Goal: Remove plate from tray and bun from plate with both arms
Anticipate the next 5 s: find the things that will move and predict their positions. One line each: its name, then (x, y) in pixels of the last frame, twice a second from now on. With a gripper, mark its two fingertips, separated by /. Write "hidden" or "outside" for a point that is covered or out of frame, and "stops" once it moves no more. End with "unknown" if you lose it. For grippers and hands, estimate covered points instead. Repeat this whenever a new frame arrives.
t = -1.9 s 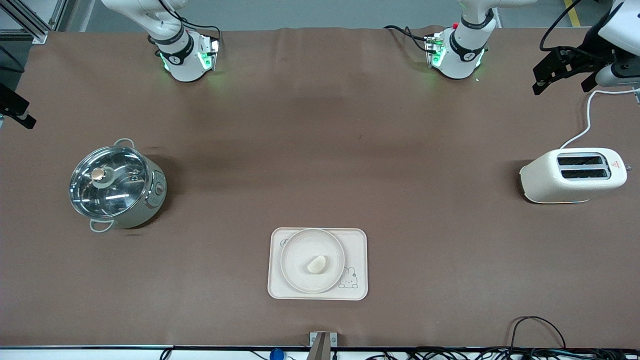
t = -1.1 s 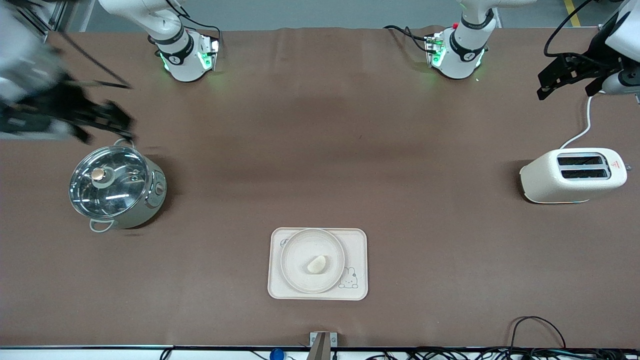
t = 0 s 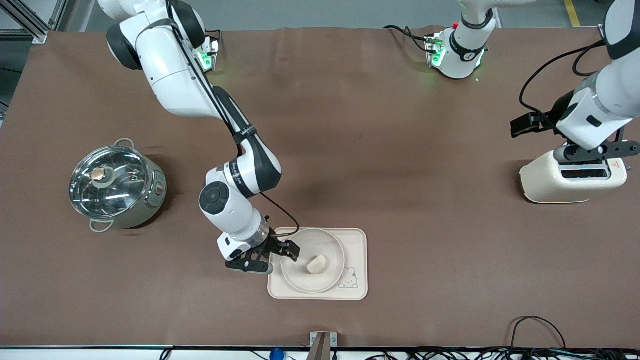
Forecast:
round cream plate: (313, 261) (313, 261) (313, 261) (313, 261) (313, 261) (313, 261) (314, 261) (315, 262) (312, 245) (311, 227) (315, 212)
small white bun: (317, 264) (317, 264) (317, 264) (317, 264) (317, 264) (317, 264) (318, 264) (319, 265) (317, 248) (316, 231) (321, 216)
robot's left gripper: (513, 135)/(552, 131) (508, 141)/(546, 138) (508, 147)/(544, 144) (505, 150)/(541, 146) (493, 153)/(527, 150) (475, 158)/(505, 153) (453, 170)/(482, 160) (423, 175)/(450, 161) (390, 188)/(412, 168) (366, 199)/(383, 177) (350, 199)/(365, 177)
robot's right gripper: (269, 256)/(295, 259) (273, 241)/(298, 242) (275, 242)/(300, 243) (279, 245)/(303, 248) (278, 246)/(301, 251) (280, 251)/(293, 254) (282, 255)/(288, 256) (284, 256)/(285, 256) (283, 246)/(284, 246) (282, 220)/(283, 220) (294, 196)/(295, 196)

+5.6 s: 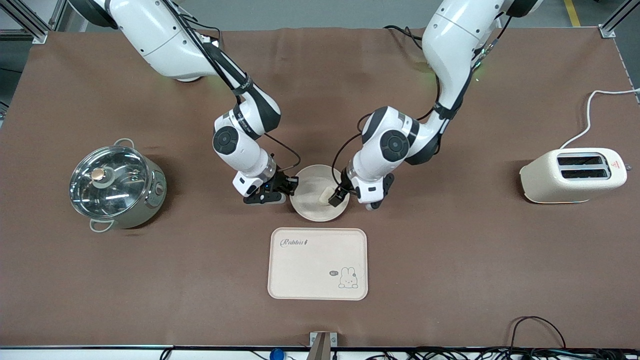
small white bun: (327, 197) (327, 197) (327, 197) (327, 197) (327, 197) (361, 203) (403, 210) (445, 217) (451, 218) stops
robot's left gripper: (331, 201)/(344, 180) (327, 203)/(339, 184) (325, 206)/(334, 188) (323, 200)/(329, 189) (325, 197)/(326, 194) (359, 209)/(360, 206) (431, 226)/(433, 223) (450, 226)/(456, 218) (461, 235)/(479, 211) (516, 193)/(545, 171) (547, 117)/(593, 111)
robot's right gripper: (290, 194)/(293, 193) (277, 197)/(292, 196) (224, 193)/(252, 193) (201, 198)/(233, 196) (181, 189)/(214, 188) (97, 170)/(134, 171) (4, 153)/(45, 156) (7, 137)/(49, 139) (13, 138)/(55, 140) (18, 143)/(60, 143) (19, 146)/(61, 146)

